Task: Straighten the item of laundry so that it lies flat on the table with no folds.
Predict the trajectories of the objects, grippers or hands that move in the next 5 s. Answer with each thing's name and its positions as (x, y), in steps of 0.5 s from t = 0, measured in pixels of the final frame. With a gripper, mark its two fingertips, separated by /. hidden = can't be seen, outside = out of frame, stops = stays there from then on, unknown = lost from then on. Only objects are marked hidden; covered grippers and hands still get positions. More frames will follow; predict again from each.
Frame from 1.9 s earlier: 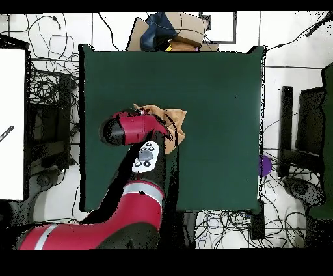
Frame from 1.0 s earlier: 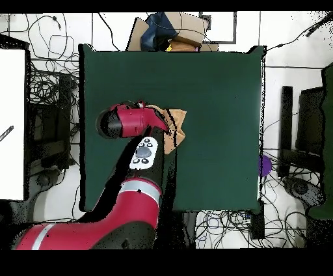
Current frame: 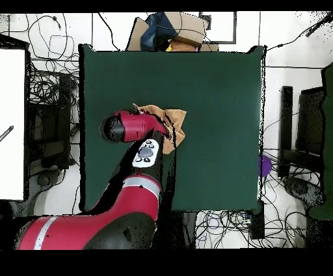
gripper: (135, 113)/(144, 111) (136, 117)/(145, 115) (135, 115)/(144, 114) (125, 111)/(134, 110) (116, 110)/(126, 108) (118, 111)/(127, 109) (122, 112)/(131, 110) (126, 112)/(135, 109) (130, 111)/(139, 108) stops

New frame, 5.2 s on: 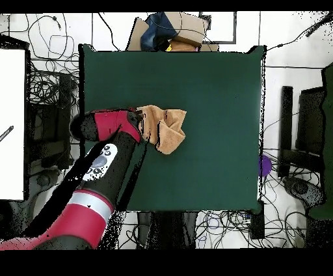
gripper: (130, 113)/(138, 111) (128, 113)/(137, 111) (128, 112)/(137, 109) (134, 109)/(144, 107) (139, 107)/(148, 105) (134, 110)/(143, 109) (133, 109)/(143, 108) (130, 109)/(139, 108) (121, 109)/(130, 109) (121, 109)/(131, 109) (126, 112)/(135, 111)

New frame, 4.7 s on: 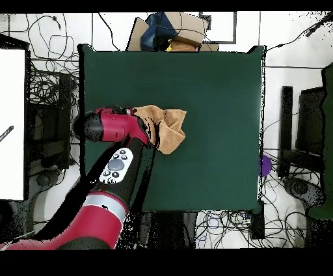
gripper: (123, 110)/(132, 109) (127, 114)/(136, 113) (129, 119)/(138, 118) (129, 117)/(138, 117) (128, 108)/(137, 108) (127, 106)/(136, 105) (128, 110)/(137, 109) (130, 113)/(138, 112) stops

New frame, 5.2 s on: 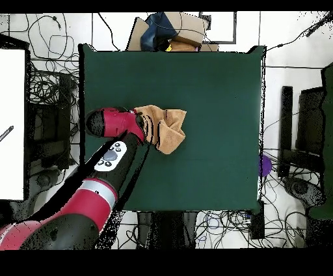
tan towel: (161, 126) (161, 126) (161, 126) (162, 125) (160, 123) (162, 116) (165, 112) (161, 116) (155, 123) (153, 130) (157, 139)
gripper: (130, 113)/(138, 112) (134, 113)/(134, 113) (134, 113)/(134, 113) (135, 111)/(135, 111) (135, 106)/(135, 106) (133, 96)/(133, 96) (153, 85)/(153, 85) (140, 90)/(140, 90) (127, 99)/(127, 100) (121, 114)/(122, 114) (133, 131)/(134, 131)

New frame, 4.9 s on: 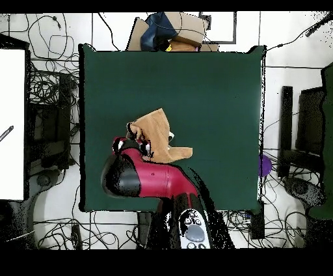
tan towel: (157, 138) (157, 143) (160, 153) (161, 155) (166, 158) (185, 167) (191, 171) (191, 182) (192, 189) (201, 184) (208, 181)
gripper: (134, 132)/(134, 132) (144, 150)/(144, 150) (151, 161)/(152, 161) (153, 166)/(153, 166) (160, 167)/(160, 167) (185, 176)/(186, 176) (194, 181)/(195, 181) (191, 193)/(191, 193) (195, 203)/(195, 203) (207, 196)/(207, 196) (217, 192)/(217, 192)

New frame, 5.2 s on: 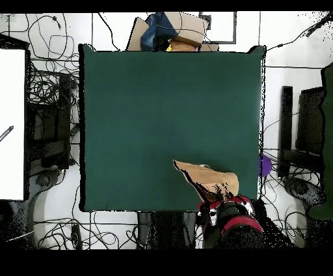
tan towel: (210, 181) (212, 178) (208, 163) (204, 147) (200, 135) (198, 124) (194, 113) (194, 100) (194, 94) (185, 99) (180, 105)
gripper: (220, 192)/(220, 192) (222, 189)/(222, 189) (221, 172)/(221, 172) (218, 152)/(218, 152) (213, 133)/(213, 133) (214, 122)/(214, 122) (210, 108)/(210, 108) (216, 91)/(216, 91) (213, 85)/(213, 85) (202, 91)/(203, 91) (199, 99)/(199, 99)

